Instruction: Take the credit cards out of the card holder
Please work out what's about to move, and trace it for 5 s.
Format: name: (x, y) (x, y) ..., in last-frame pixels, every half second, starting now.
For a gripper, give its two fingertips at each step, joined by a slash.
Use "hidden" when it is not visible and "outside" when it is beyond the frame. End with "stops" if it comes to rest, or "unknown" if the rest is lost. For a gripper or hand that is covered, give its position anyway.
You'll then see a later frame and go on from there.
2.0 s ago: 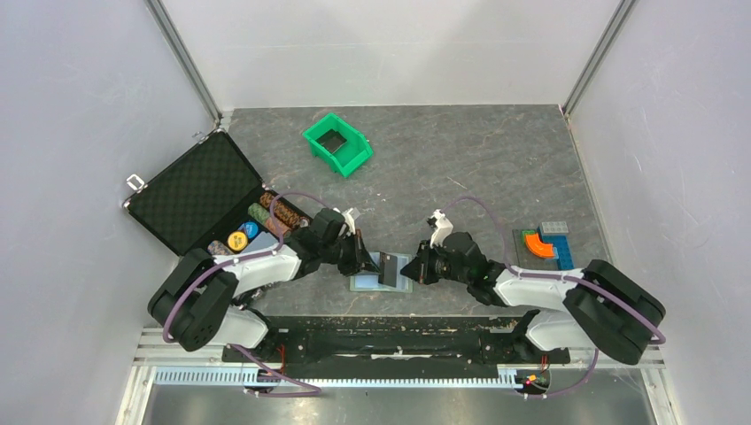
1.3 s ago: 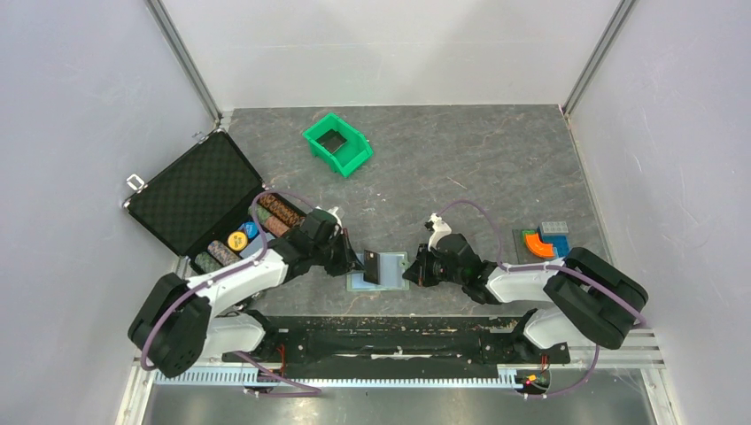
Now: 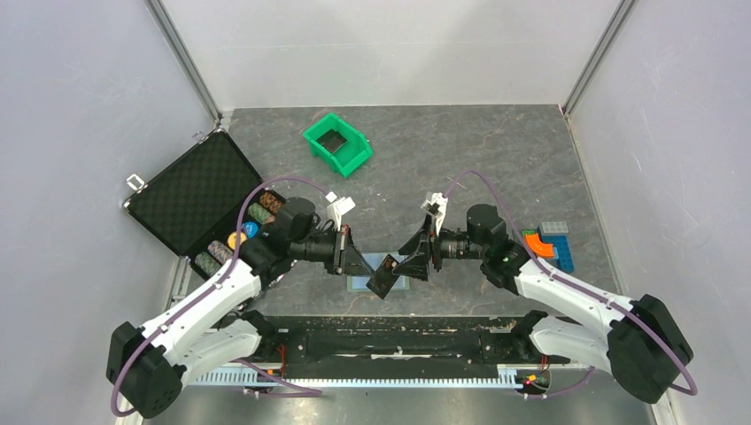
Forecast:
black credit card: (384, 276) (383, 276) (381, 277) (381, 279) (381, 275) (381, 253) (380, 235) (378, 258) (377, 282) stops
robot's left gripper: (375, 273)/(375, 273) (376, 270)/(377, 270) (380, 250)/(388, 253) (380, 261)/(383, 262) (381, 259)/(381, 259) (375, 238)/(375, 238) (368, 225)/(368, 225) (352, 232)/(362, 232) (358, 265)/(367, 268) (366, 272)/(371, 274) (367, 273)/(367, 273)
robot's right gripper: (393, 269)/(398, 252) (395, 262)/(395, 262) (392, 269)/(392, 269) (390, 268)/(390, 268) (391, 264)/(394, 254) (400, 251)/(404, 246) (388, 243)/(388, 243) (385, 263)/(385, 263) (388, 287)/(388, 287) (386, 290)/(386, 290) (385, 289)/(384, 283)

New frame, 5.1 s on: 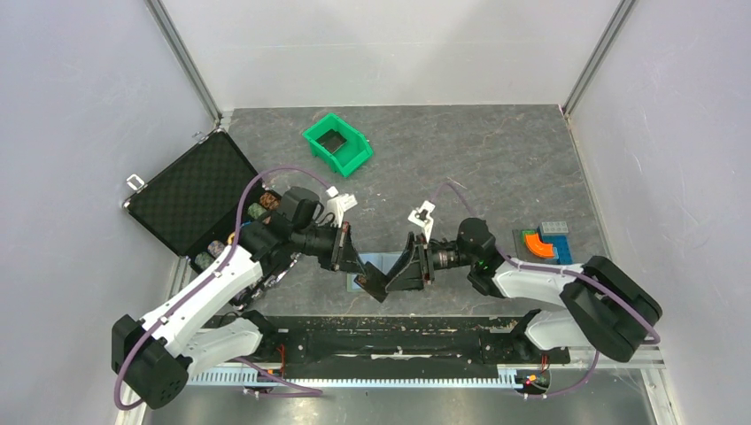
black credit card: (373, 282) (346, 213) (321, 146) (331, 141) stops
robot's left gripper: (366, 271)/(366, 271) (337, 194)/(337, 194) (315, 147)/(315, 147) (324, 130)/(324, 130) (321, 135)/(321, 135) (321, 131)/(323, 130) (315, 126)/(322, 120) (322, 132)/(332, 127) (345, 210)/(358, 209) (342, 264)/(353, 263) (354, 274)/(360, 273)
robot's right gripper: (386, 286)/(385, 278) (396, 265)/(402, 247) (395, 258)/(405, 243) (394, 251)/(405, 238) (394, 252)/(406, 240) (395, 251)/(407, 239) (396, 252)/(410, 242) (403, 251)/(421, 241) (413, 254)/(433, 250) (394, 278)/(408, 274) (390, 280)/(404, 278)

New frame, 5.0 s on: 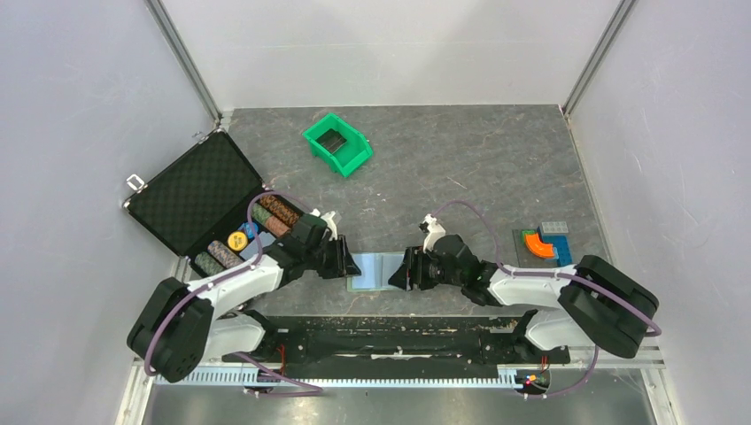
robot's right gripper: (390, 280)/(404, 277) (385, 277)/(399, 275) (373, 272)/(385, 272) (368, 271)/(376, 270) (371, 263)/(385, 261) (383, 267)/(398, 265) (387, 266)/(402, 264) (391, 266)/(406, 264) (393, 264)/(408, 262) stops

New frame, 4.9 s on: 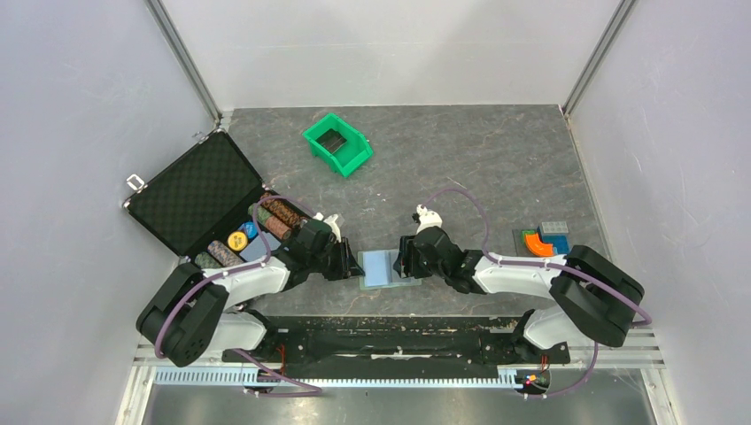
robot's right gripper: (396, 264)/(411, 262) (398, 264)/(414, 261) (390, 264)/(406, 262) (390, 265)/(404, 264) (383, 267)/(395, 265) (383, 265)/(395, 262) (384, 265)/(395, 263) (383, 264)/(394, 262) (383, 265)/(394, 263) (388, 268)/(400, 266) (394, 272)/(407, 270)

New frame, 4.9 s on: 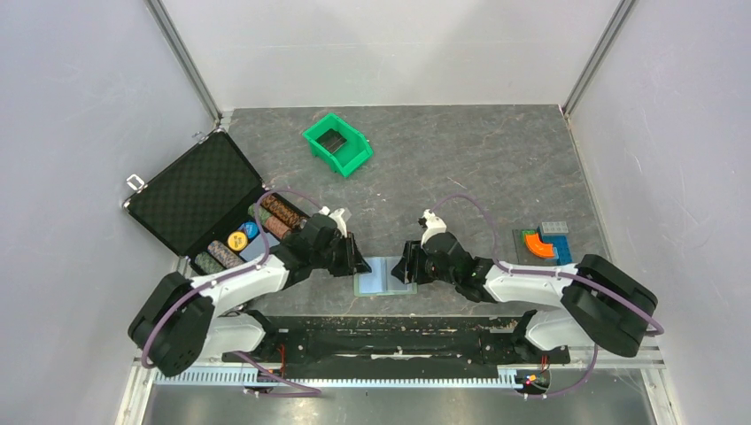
light blue card holder: (385, 276) (385, 276) (380, 276) (377, 275) (370, 278) stops
robot's left gripper: (367, 269)/(370, 269) (366, 276)/(369, 275) (367, 276)/(370, 275) (367, 276)/(370, 275) (355, 265)/(360, 264) (335, 272)/(342, 271) (325, 263)/(336, 261) (326, 264)/(338, 261) (335, 277)/(341, 276) stops
robot's right gripper: (393, 271)/(407, 269) (391, 272)/(405, 269) (385, 270)/(398, 269) (377, 266)/(388, 265) (374, 272)/(383, 270) (366, 269)/(375, 267) (350, 267)/(360, 265) (350, 271)/(362, 268) (362, 269)/(366, 268) stops

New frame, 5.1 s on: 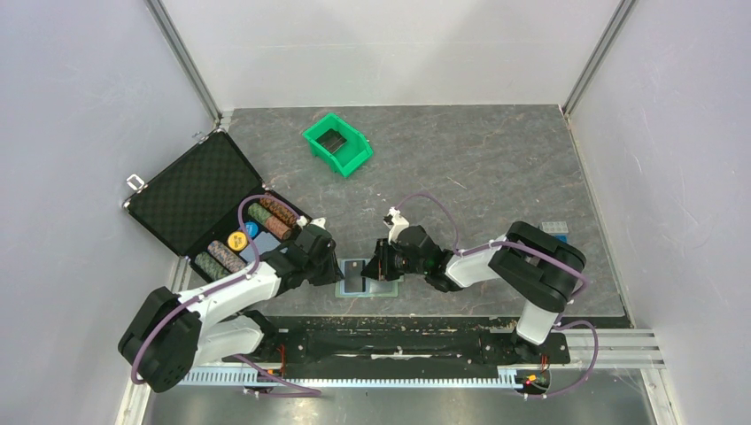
robot's right gripper: (362, 272)/(366, 272) (362, 273)/(366, 272) (363, 273)/(366, 273) (368, 272)/(368, 272) (378, 272)/(378, 272) (375, 276)/(377, 276) (370, 275)/(373, 275) (370, 275)/(373, 275) (370, 275)/(370, 275) (376, 275)/(376, 275) (376, 275)/(376, 275)

